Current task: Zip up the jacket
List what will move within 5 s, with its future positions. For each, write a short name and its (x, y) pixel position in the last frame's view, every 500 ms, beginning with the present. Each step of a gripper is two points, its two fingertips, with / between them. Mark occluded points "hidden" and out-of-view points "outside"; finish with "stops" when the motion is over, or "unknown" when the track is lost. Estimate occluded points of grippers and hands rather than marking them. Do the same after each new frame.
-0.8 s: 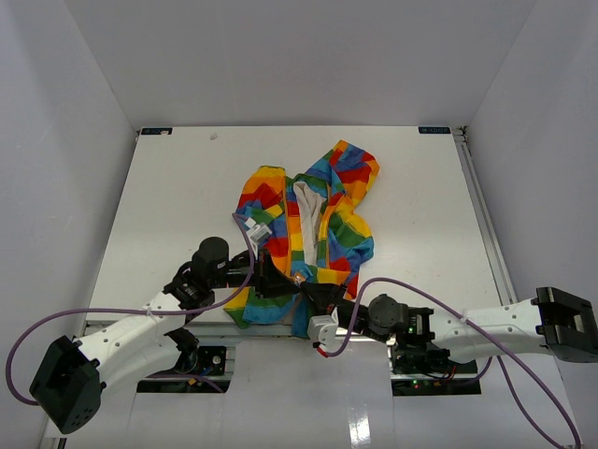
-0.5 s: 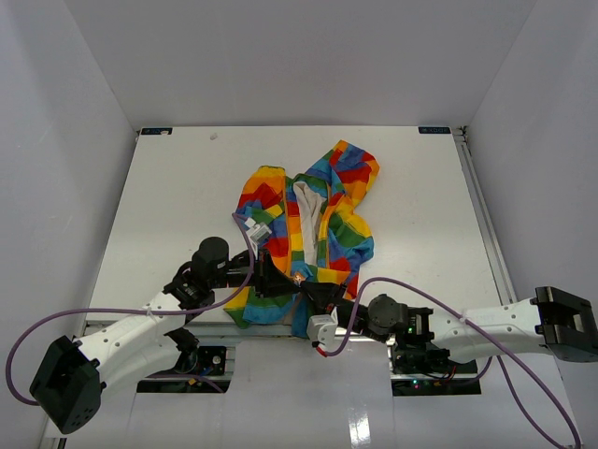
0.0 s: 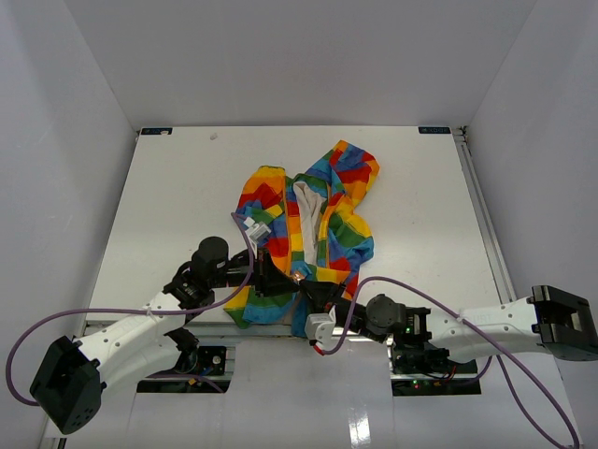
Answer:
robot's left gripper: (298, 287)/(299, 288) (299, 290)/(299, 290) (299, 290)/(299, 290) (299, 283)/(299, 284) (297, 276)/(297, 277) (293, 283)/(293, 284) (292, 298)/(292, 298) (286, 265)/(290, 268) (285, 262)/(296, 269) (290, 257)/(297, 266) (299, 261)/(306, 272)
robot's right gripper: (298, 284)/(298, 282) (296, 281)/(296, 279) (296, 281)/(296, 281) (290, 270)/(290, 270) (288, 259)/(288, 259) (289, 267)/(289, 267) (302, 255)/(302, 255) stops

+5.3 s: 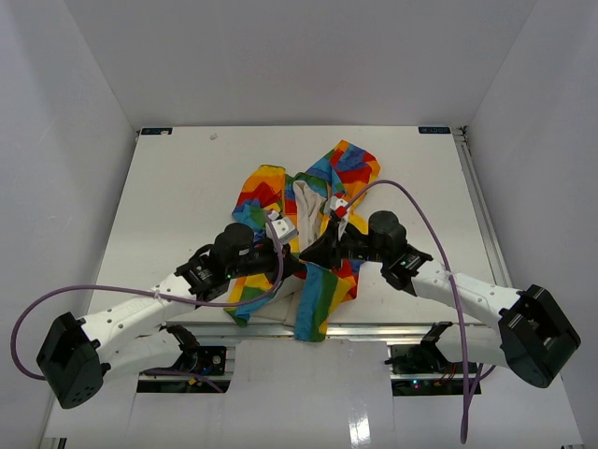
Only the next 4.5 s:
rainbow striped jacket: (303, 238) (303, 238) (304, 237) (303, 235) (300, 235) (300, 232) (307, 230) (319, 228) stops
robot's left gripper: (302, 265)/(302, 265) (296, 265)/(296, 265) (285, 260)/(285, 260) (253, 241)/(253, 241) (231, 236)/(231, 236) (223, 233)/(223, 233) (235, 239)/(242, 243) (233, 230)/(261, 248) (274, 227)/(298, 243) (267, 235)/(290, 255)
robot's right gripper: (299, 255)/(299, 255) (307, 260)/(307, 260) (313, 246)/(313, 246) (322, 186)/(322, 186) (356, 154)/(356, 154) (357, 138)/(357, 138) (363, 133)/(363, 133) (354, 149)/(377, 143) (334, 197)/(360, 193) (353, 233)/(380, 226)

